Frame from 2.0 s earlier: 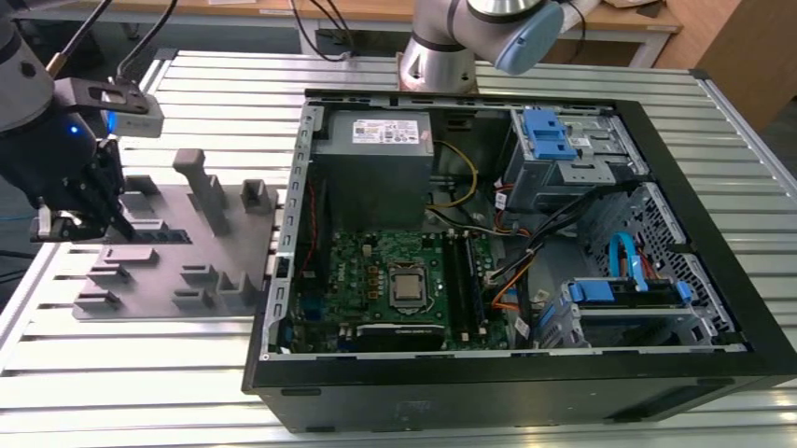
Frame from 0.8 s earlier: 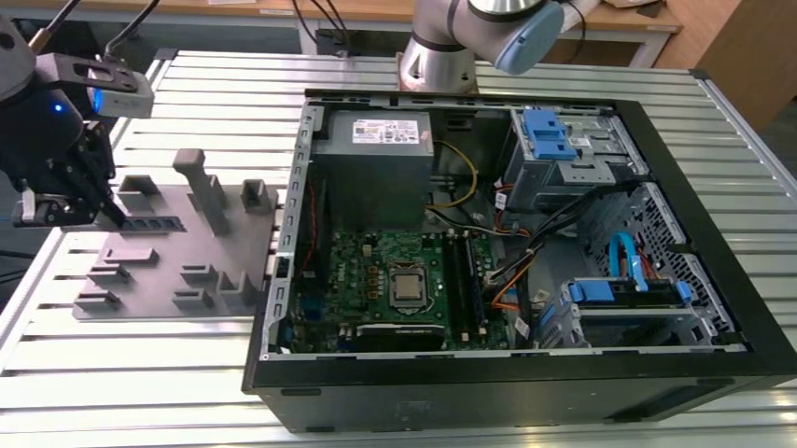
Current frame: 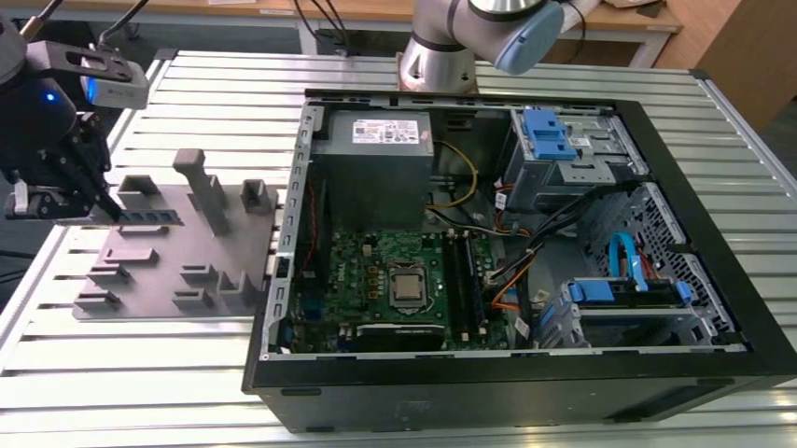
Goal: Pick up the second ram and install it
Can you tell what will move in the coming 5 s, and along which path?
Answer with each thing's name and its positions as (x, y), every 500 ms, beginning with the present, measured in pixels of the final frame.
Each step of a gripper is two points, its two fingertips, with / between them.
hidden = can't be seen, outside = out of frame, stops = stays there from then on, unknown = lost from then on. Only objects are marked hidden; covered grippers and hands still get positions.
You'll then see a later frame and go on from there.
blue RAM stick: (117, 217) (113, 211) (109, 205) (105, 198) (100, 192) (95, 184) (88, 176) (82, 168) (76, 160) (69, 152) (62, 144)
gripper: (113, 217)/(111, 220) (109, 212)/(108, 215) (105, 205)/(104, 208) (102, 199)/(100, 202) (97, 192)/(96, 195) (92, 184)/(90, 187) (86, 177)/(85, 180) (79, 168)/(78, 171) (73, 159)/(72, 162) (70, 154)/(68, 157) (65, 147)/(63, 150)

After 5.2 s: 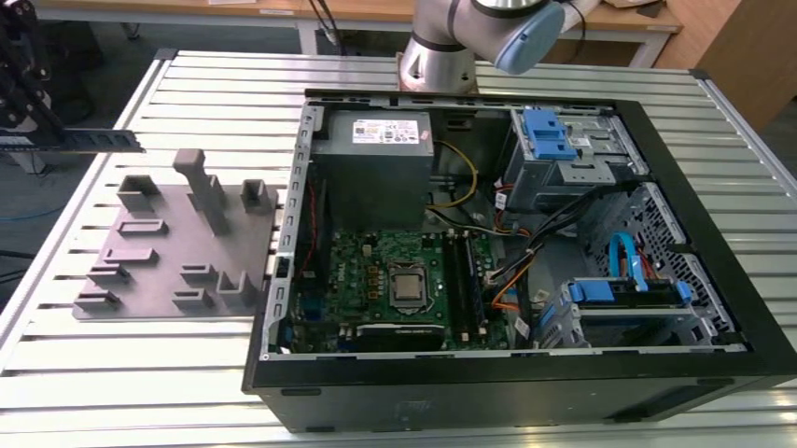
blue RAM stick: (60, 141) (54, 137) (52, 139) (52, 139) (59, 139) (71, 139) (82, 139) (93, 139) (105, 139) (117, 139) (132, 141)
gripper: (61, 142)/(59, 146) (55, 136)/(53, 139) (53, 139)/(51, 142) (53, 139)/(51, 142) (58, 139)/(57, 142) (74, 139)/(72, 142) (86, 139)/(85, 142) (95, 139)/(94, 143) (105, 140)/(104, 143) (120, 140)/(118, 143) (136, 140)/(134, 143)

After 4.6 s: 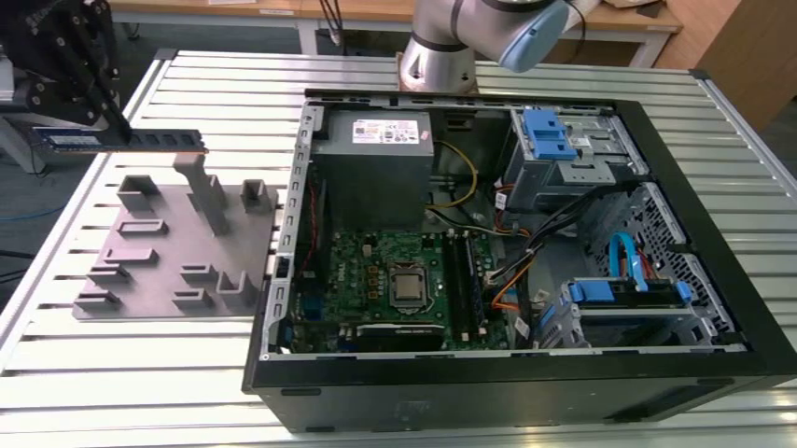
blue RAM stick: (120, 139) (135, 141) (152, 141) (167, 141) (182, 141) (198, 141) (212, 141) (224, 141) (234, 141) (244, 142) (255, 142)
gripper: (123, 140)/(122, 143) (139, 140)/(138, 143) (155, 141)/(154, 144) (171, 141)/(170, 144) (184, 141)/(183, 144) (198, 141)/(197, 145) (212, 142)/(211, 145) (226, 142)/(225, 145) (236, 142)/(235, 145) (245, 142)/(245, 145) (255, 142)/(254, 146)

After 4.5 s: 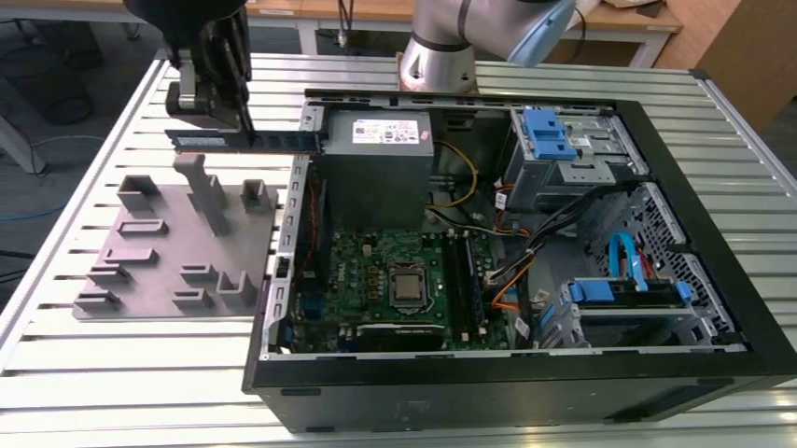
blue RAM stick: (244, 142) (255, 142) (267, 142) (281, 142) (292, 142) (303, 142) (319, 143) (332, 143) (343, 143) (356, 143) (371, 143)
gripper: (245, 142)/(245, 145) (255, 142)/(254, 146) (268, 143)/(268, 146) (281, 143)/(280, 146) (291, 143)/(290, 146) (302, 144)/(301, 147) (316, 144)/(315, 147) (329, 144)/(329, 147) (340, 144)/(340, 147) (353, 145)/(353, 148) (370, 145)/(370, 148)

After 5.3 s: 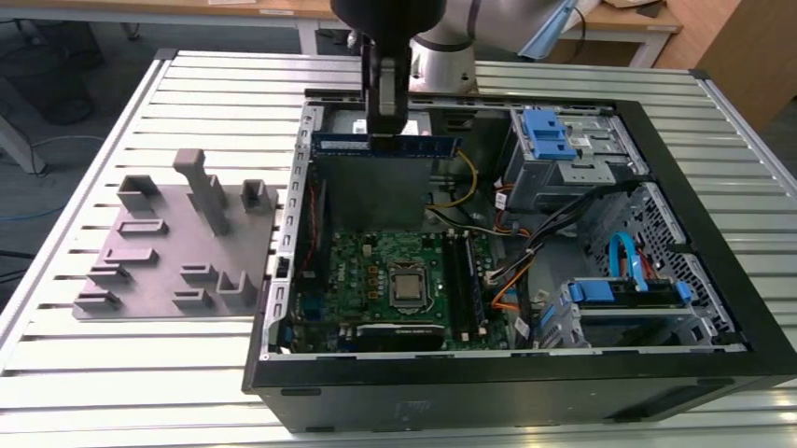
blue RAM stick: (386, 146) (395, 151) (402, 158) (408, 167) (415, 178) (421, 184) (428, 190) (436, 197) (444, 204) (452, 212) (455, 218)
gripper: (380, 146)/(380, 149) (390, 151)/(390, 154) (402, 158)/(402, 161) (408, 169)/(408, 172) (414, 178)/(414, 181) (419, 185)/(420, 188) (426, 191)/(426, 194) (434, 197)/(434, 200) (443, 203)/(443, 206) (450, 211)/(450, 214) (453, 219)/(453, 222)

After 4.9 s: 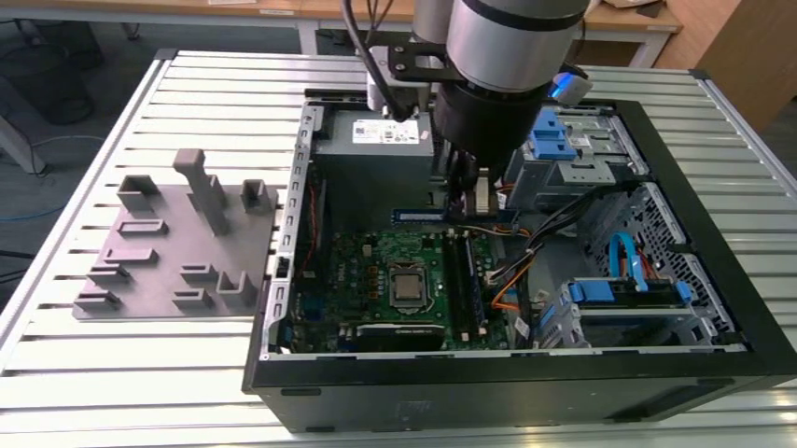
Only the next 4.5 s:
blue RAM stick: (455, 217) (456, 226) (455, 235) (451, 240) (448, 243) (447, 247) (443, 250) (439, 254) stops
gripper: (453, 217)/(453, 220) (454, 228)/(454, 231) (453, 236)/(453, 239) (449, 240)/(449, 243) (445, 243)/(446, 246) (444, 247)/(444, 250) (440, 250)/(441, 253) (435, 255)/(435, 258) stops

